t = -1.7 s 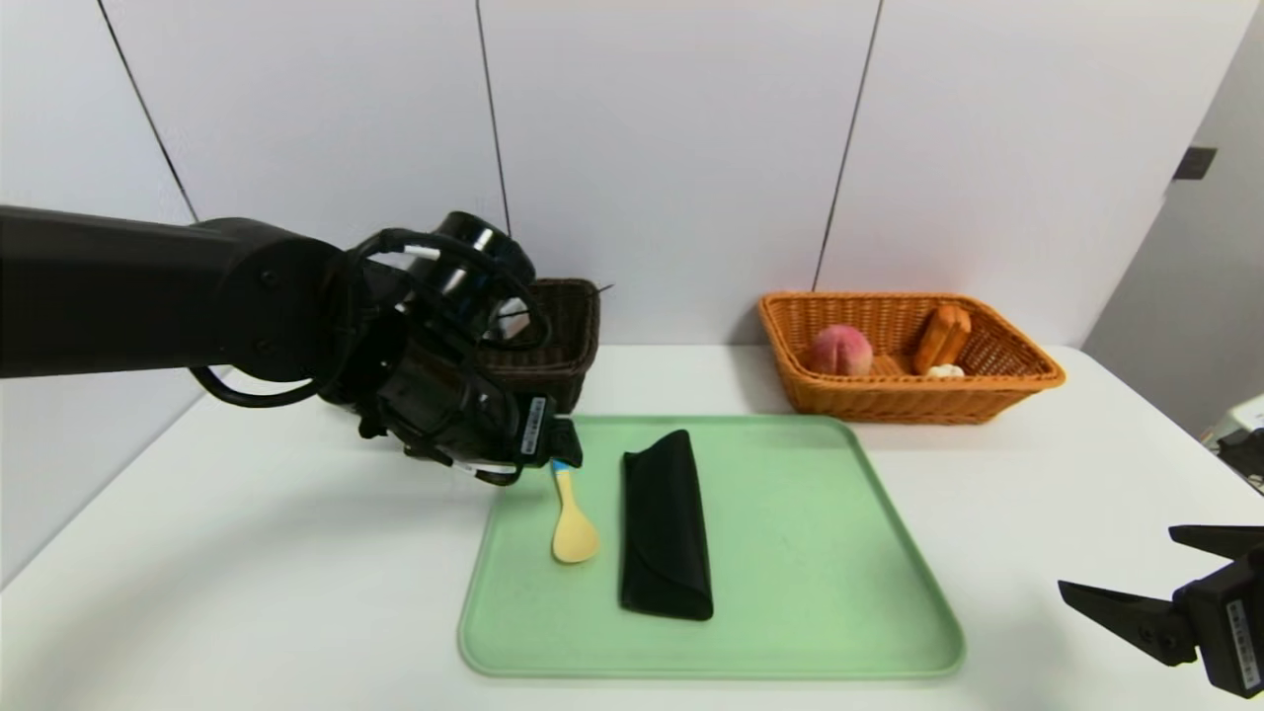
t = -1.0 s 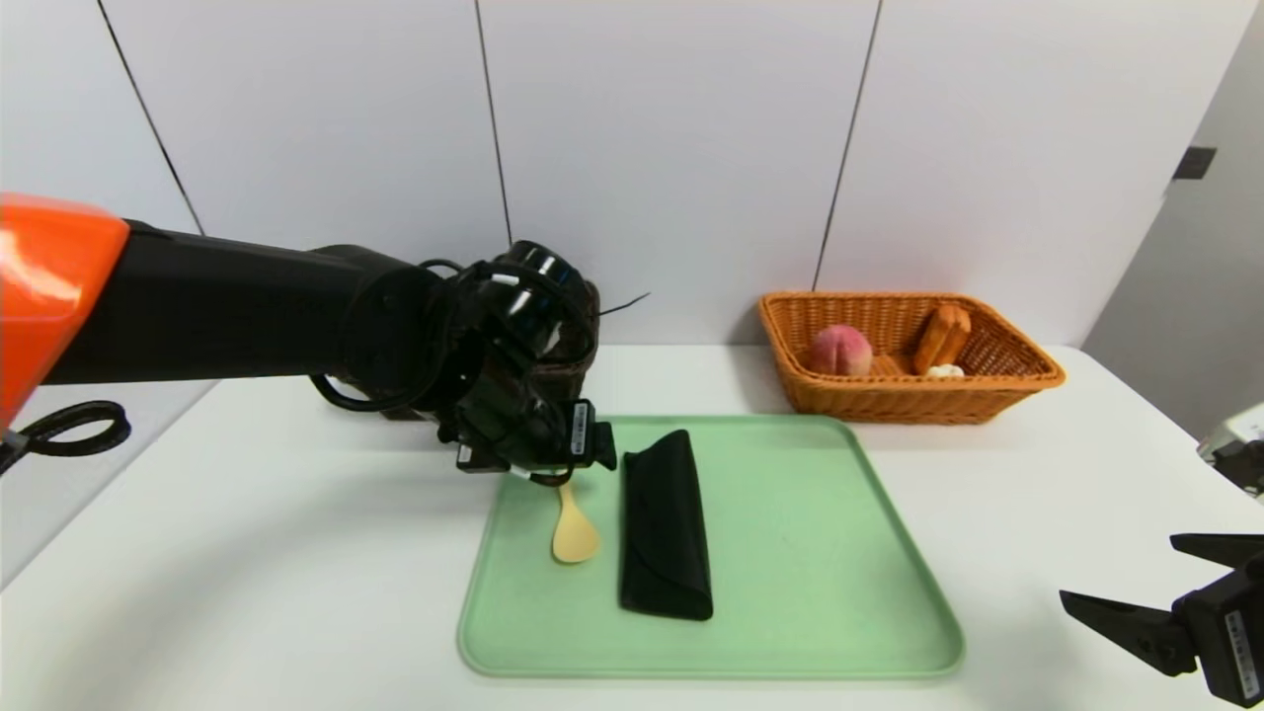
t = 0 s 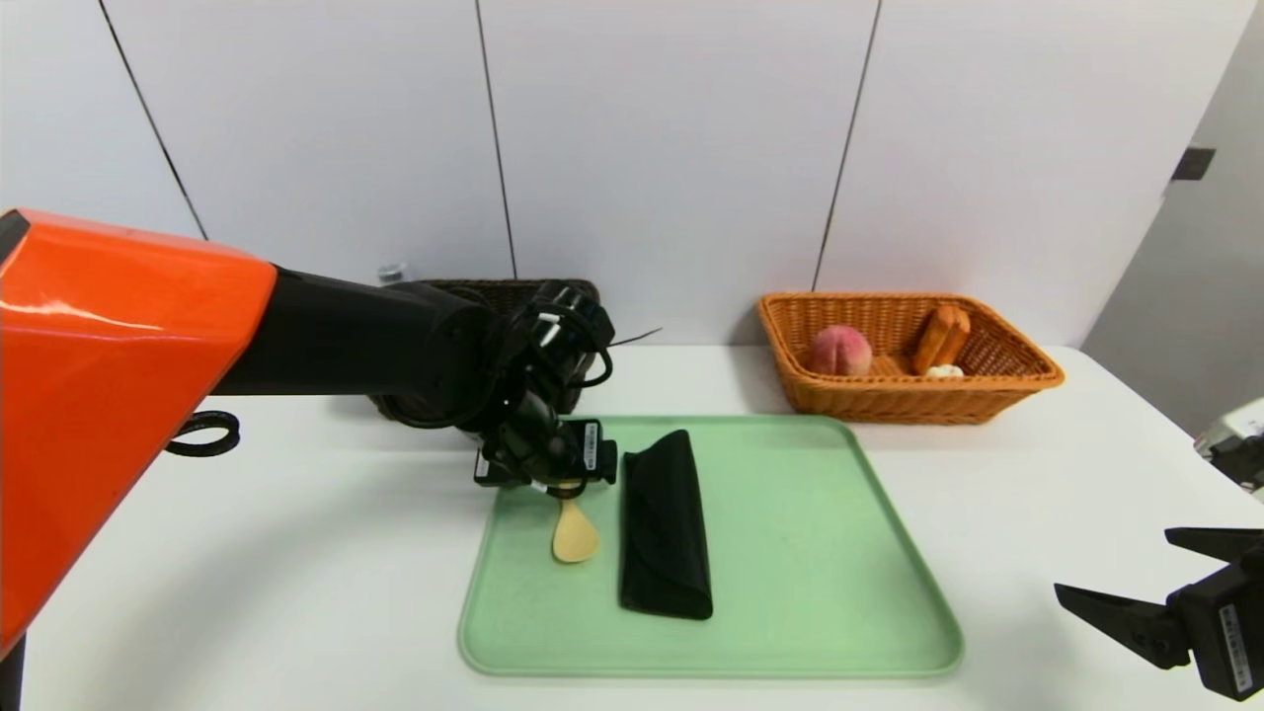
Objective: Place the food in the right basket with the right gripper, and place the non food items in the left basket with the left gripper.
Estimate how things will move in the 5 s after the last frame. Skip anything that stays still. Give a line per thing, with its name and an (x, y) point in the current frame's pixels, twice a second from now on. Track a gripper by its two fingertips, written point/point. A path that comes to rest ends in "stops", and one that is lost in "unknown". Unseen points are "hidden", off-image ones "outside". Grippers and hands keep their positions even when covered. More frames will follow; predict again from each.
wooden spoon with blue handle: (567, 504) (567, 504) (563, 504) (543, 477) (537, 434) (509, 337) (489, 309) (469, 299) (452, 295) (445, 304) (437, 308)
robot's left gripper: (519, 483)/(608, 478) (513, 480)/(602, 476) (538, 482)/(570, 481) (553, 483)/(557, 483) (552, 434)/(556, 435) (533, 327)/(537, 327) (514, 305)/(518, 304) (488, 289)/(492, 288) (468, 287)/(471, 287) (459, 306)/(462, 305) (452, 316)/(455, 316)

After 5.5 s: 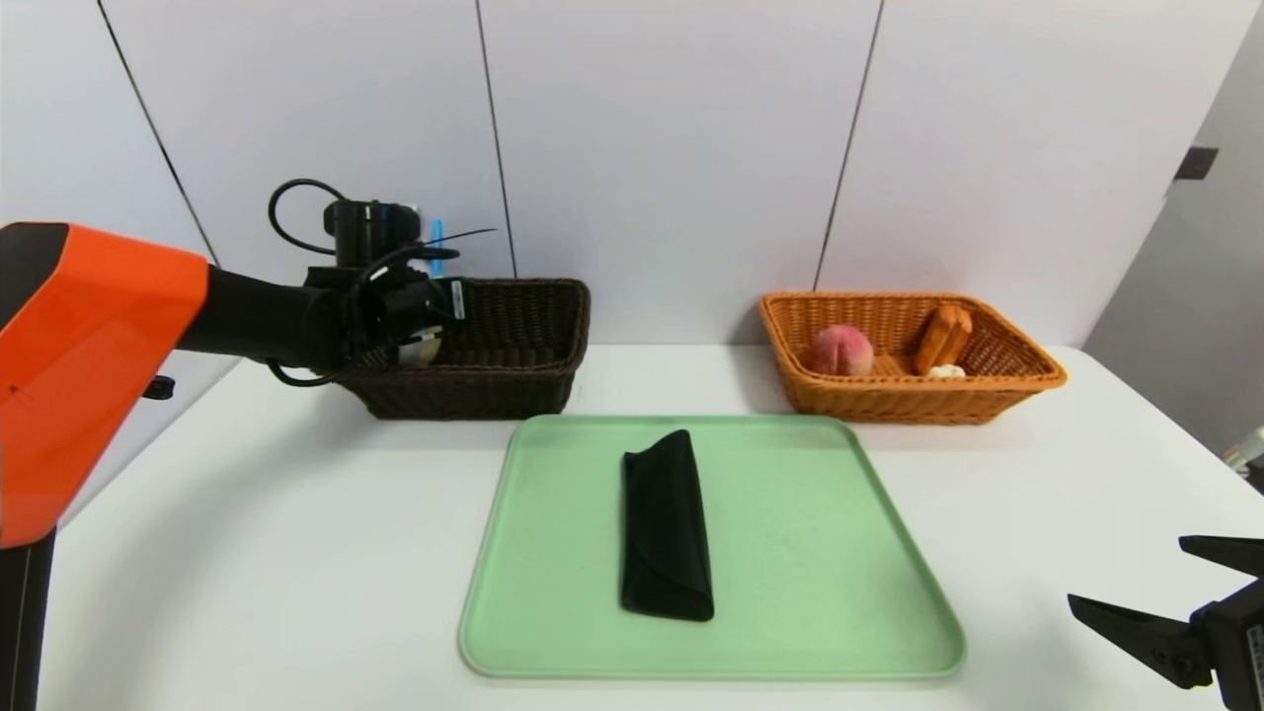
wooden spoon with blue handle: (425, 298) (446, 322) (468, 346) (486, 365) hidden hidden hidden hidden hidden hidden hidden
black glasses case: (666, 527) (666, 527) (666, 527) (666, 527) (666, 527) (666, 527) (666, 527) (666, 527) (666, 527) (647, 522) (637, 508)
robot's left gripper: (446, 298)/(450, 298) (429, 294)/(464, 291) (401, 286)/(465, 283) (425, 320)/(515, 308) (484, 403)/(598, 390) (566, 460)/(685, 463) (612, 484)/(723, 489) (628, 517)/(728, 525) (608, 518)/(702, 526) (619, 520)/(668, 525) (626, 500)/(660, 503)
robot's right gripper: (1095, 614)/(1204, 556) (1095, 615)/(1205, 557) (1096, 615)/(1205, 557) (1098, 614)/(1208, 556) (1106, 618)/(1217, 559) (1108, 616)/(1218, 557) (1106, 620)/(1215, 559) (1104, 621)/(1212, 560) (1108, 631)/(1216, 567) (1114, 636)/(1221, 571) (1115, 641)/(1222, 575)

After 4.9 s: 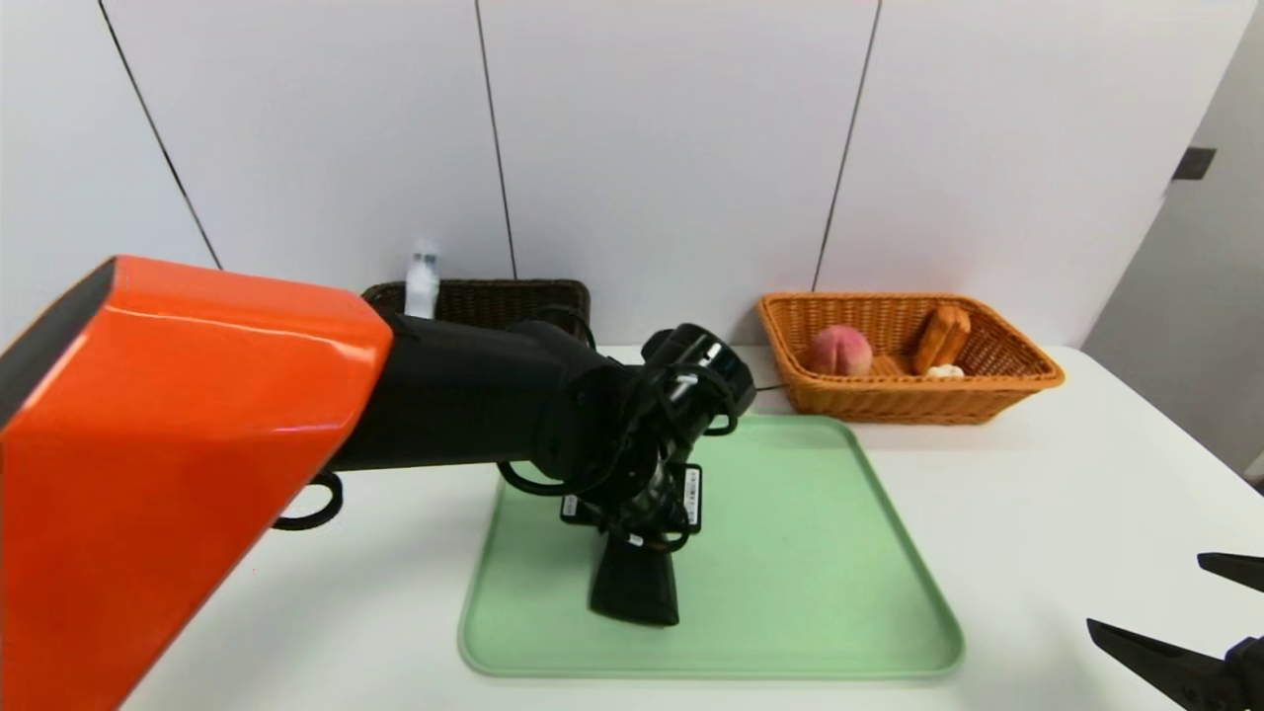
black glasses case: (644, 525) (593, 397) (548, 348) (504, 319) (460, 290) (458, 311) (454, 318) (450, 323) (442, 337) (435, 351) (429, 363)
robot's left gripper: (623, 509)/(663, 512) (592, 392)/(620, 391) (490, 297)/(517, 294) (448, 247)/(470, 244) (447, 263)/(466, 261) (450, 285)/(468, 284) (431, 292)/(483, 288) (402, 272)/(473, 267) (329, 251)/(424, 244) (135, 360)/(276, 350) outside/(130, 475)
robot's right gripper: (1115, 640)/(1222, 574) (1115, 657)/(1220, 588) (1119, 670)/(1223, 599) (1121, 676)/(1225, 603) (1120, 677)/(1224, 605) (1117, 674)/(1221, 602) (1118, 672)/(1221, 601) (1121, 664)/(1227, 594) (1137, 596)/(1250, 536) (1188, 579)/outside (1208, 631)/outside

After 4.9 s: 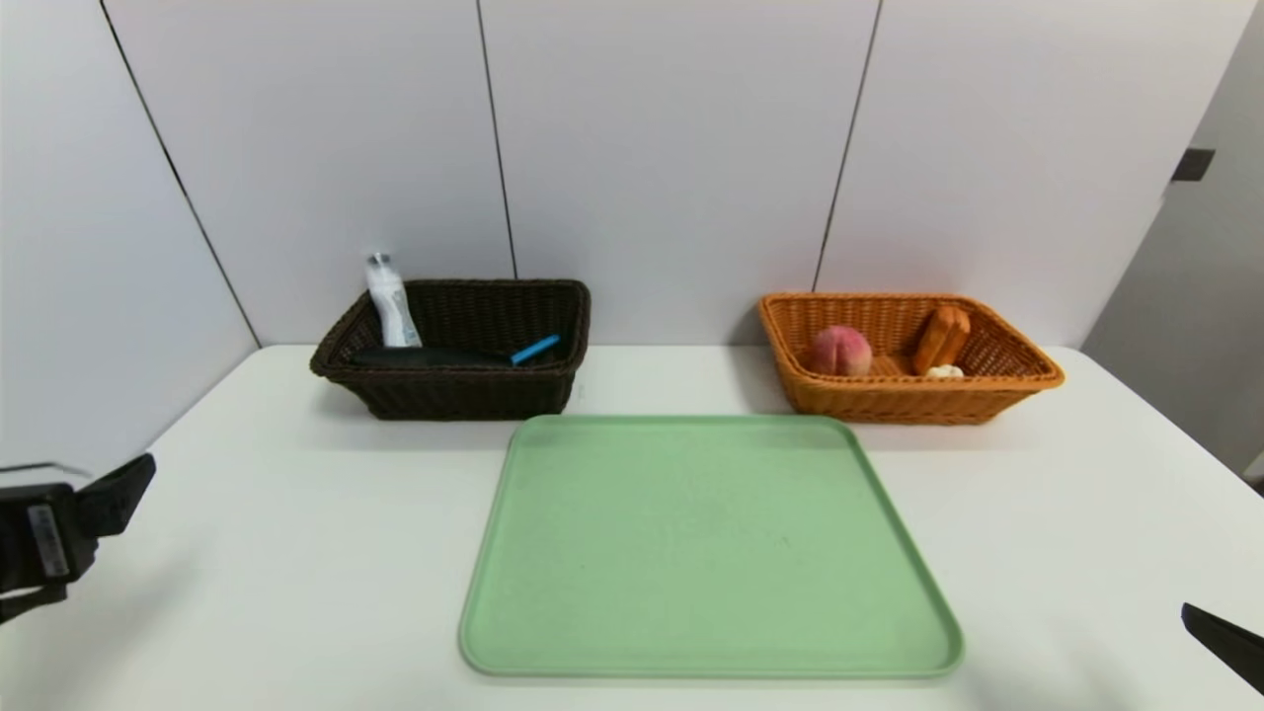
robot's left gripper: outside/(141, 453) outside/(122, 585) outside/(103, 654) outside/(93, 700) outside outside outside outside outside outside outside
robot's right gripper: (1207, 620)/outside (1225, 688)/outside outside outside outside outside outside outside outside outside outside

